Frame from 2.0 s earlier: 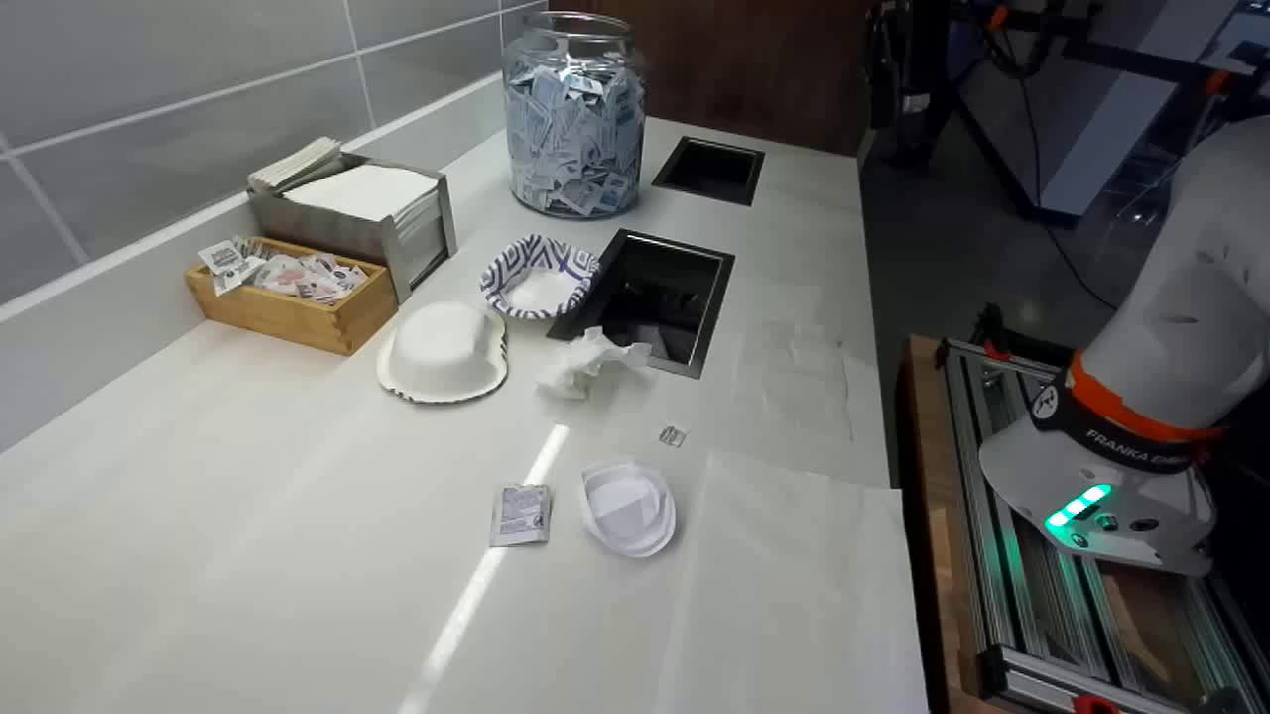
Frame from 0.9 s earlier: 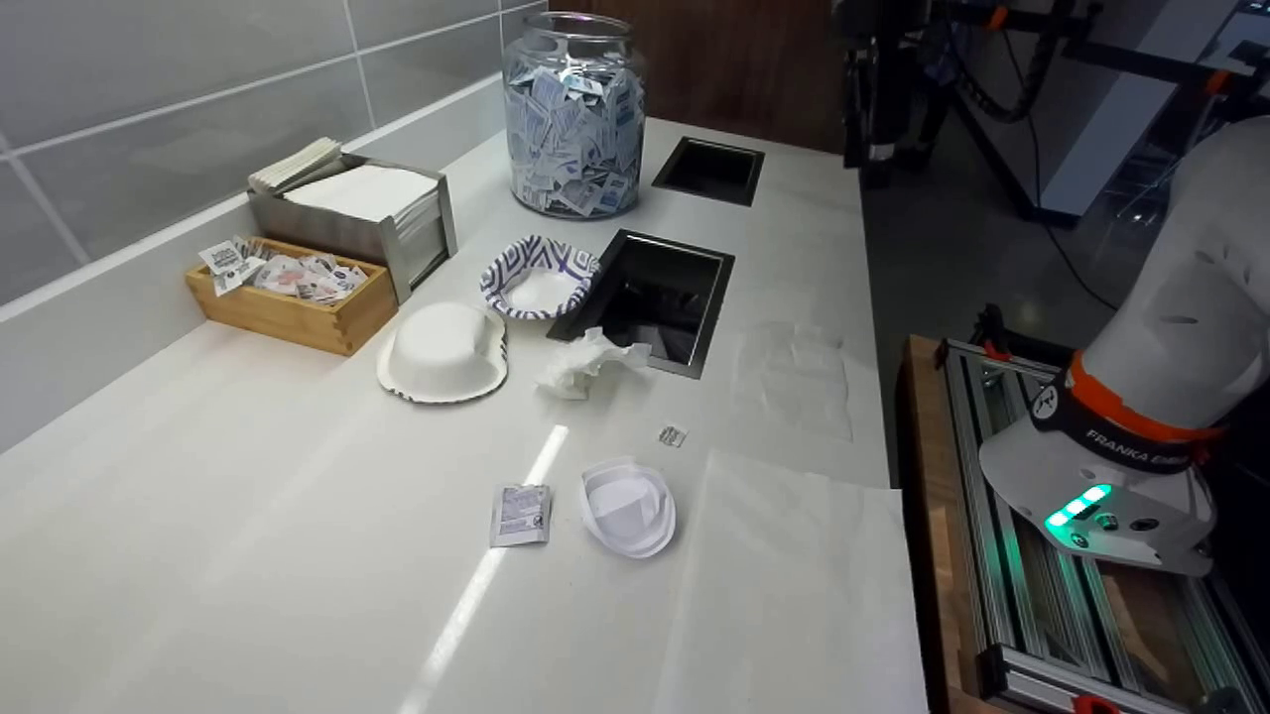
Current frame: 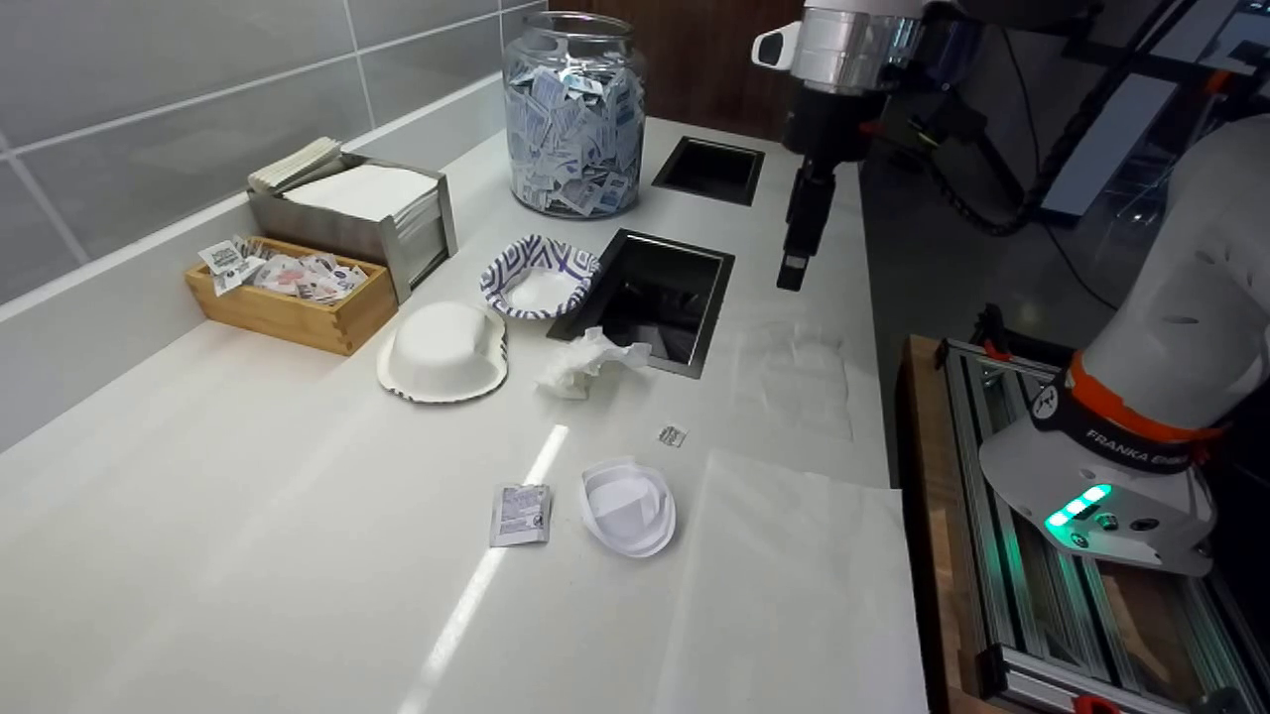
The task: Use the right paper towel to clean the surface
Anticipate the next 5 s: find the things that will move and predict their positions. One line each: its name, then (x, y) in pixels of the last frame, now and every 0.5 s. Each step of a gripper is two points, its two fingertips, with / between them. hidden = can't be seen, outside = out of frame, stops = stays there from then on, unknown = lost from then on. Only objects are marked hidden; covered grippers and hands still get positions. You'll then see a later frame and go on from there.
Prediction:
thin white paper towel: (792, 379) (792, 379) (792, 379) (792, 379) (791, 378) (786, 373) (772, 367) (751, 359) (729, 352) (737, 333) (754, 309)
gripper: (792, 253)/(788, 288) (797, 266)/(789, 301) (799, 303)/(790, 341) (791, 331)/(781, 371) (786, 348)/(777, 384) (777, 363)/(774, 376) (751, 356)/(750, 361) (723, 355)/(721, 359) (720, 348)/(719, 352) (728, 330)/(726, 334) (740, 307)/(738, 312)

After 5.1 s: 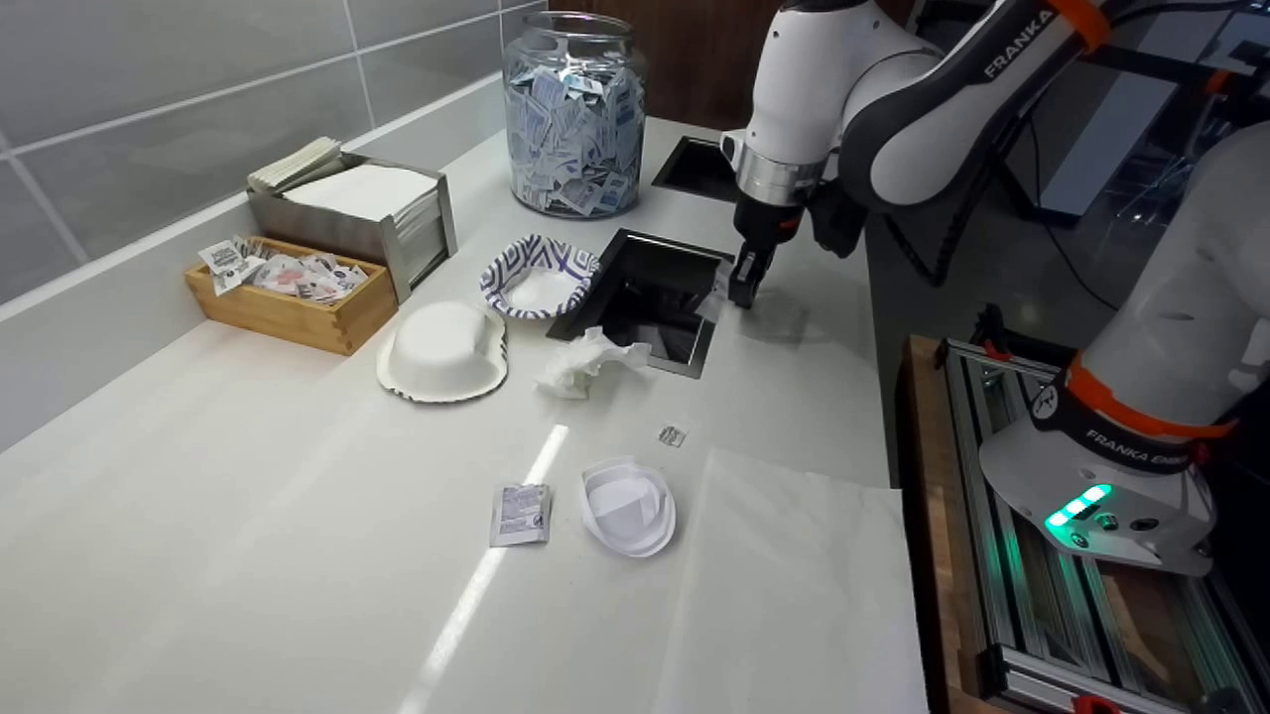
thin white paper towel: (756, 305) (741, 314) (722, 348) (731, 367) (734, 367) (730, 349) (748, 318) (752, 312) (738, 331) (735, 357) (739, 368)
gripper: (743, 304)/(741, 308) (732, 309)/(730, 313) (719, 341)/(716, 344) (721, 360)/(719, 364) (727, 372)/(725, 375) (723, 344)/(722, 348) (737, 316)/(735, 319) (751, 298)/(748, 302) (732, 320)/(729, 323) (723, 349)/(722, 353) (727, 364)/(726, 368)

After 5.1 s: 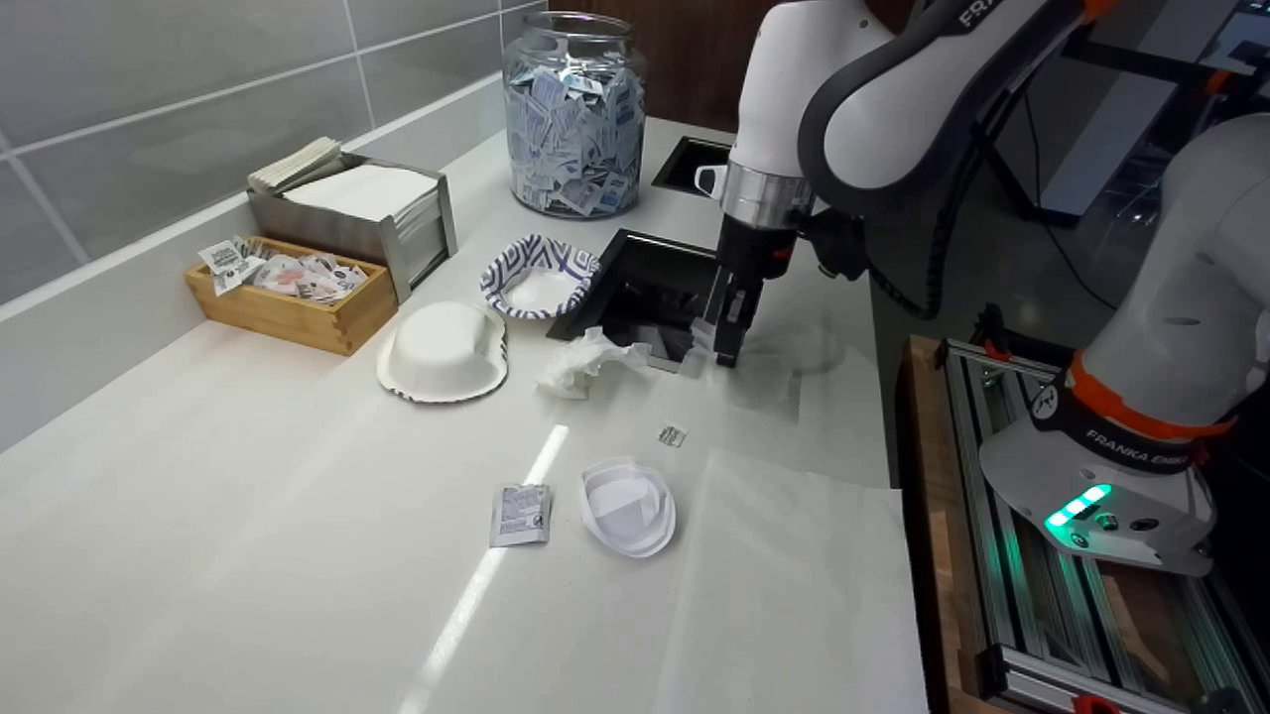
thin white paper towel: (740, 369) (735, 350) (746, 326) (758, 307) (746, 312) (720, 337) (723, 363) (730, 359) (738, 336) (743, 316) (733, 290)
gripper: (726, 363)/(725, 367) (725, 344)/(724, 348) (734, 322)/(733, 326) (748, 302)/(746, 306) (738, 305)/(736, 309) (712, 320)/(710, 324) (714, 352)/(713, 357) (722, 355)/(721, 360) (725, 329)/(725, 333) (736, 311)/(734, 315) (723, 278)/(722, 282)

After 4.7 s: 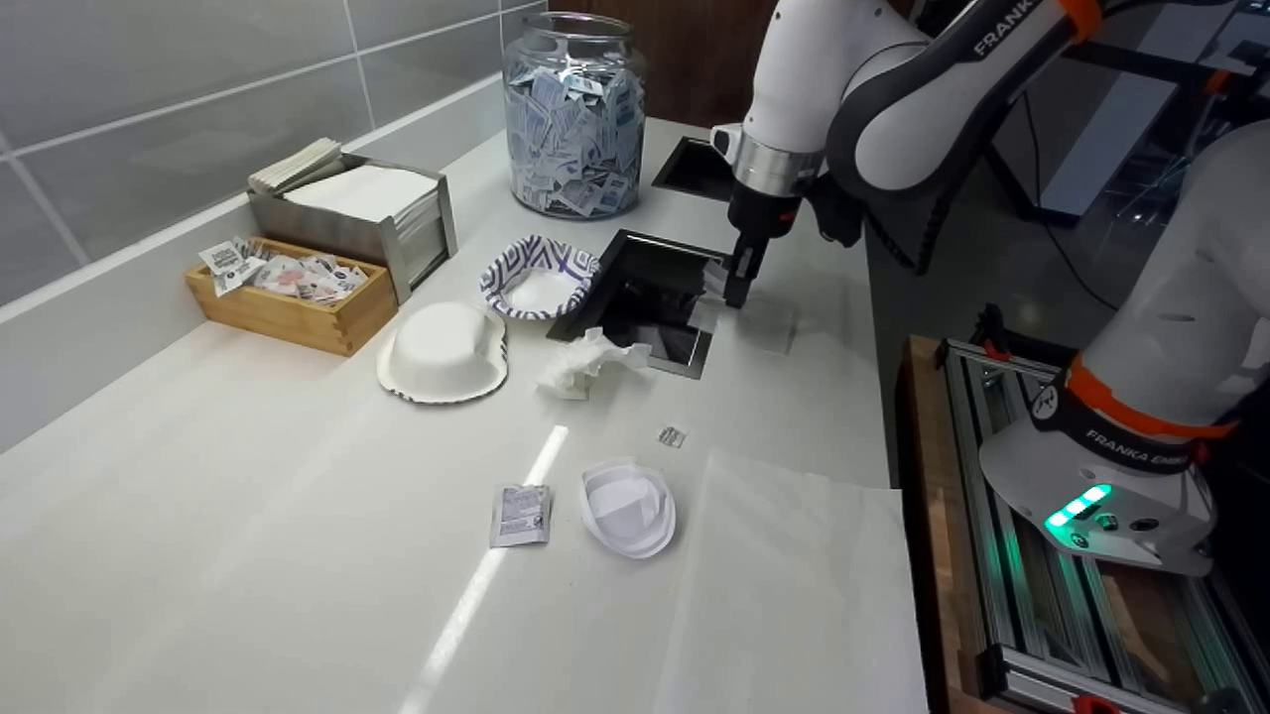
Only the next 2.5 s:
thin white paper towel: (744, 309) (723, 272) (697, 258) (669, 256) (653, 315) (649, 333)
gripper: (733, 303)/(731, 308) (717, 255)/(715, 259) (699, 233)/(697, 237) (672, 226)/(666, 236) (670, 216)/(652, 245) (669, 205)/(648, 239)

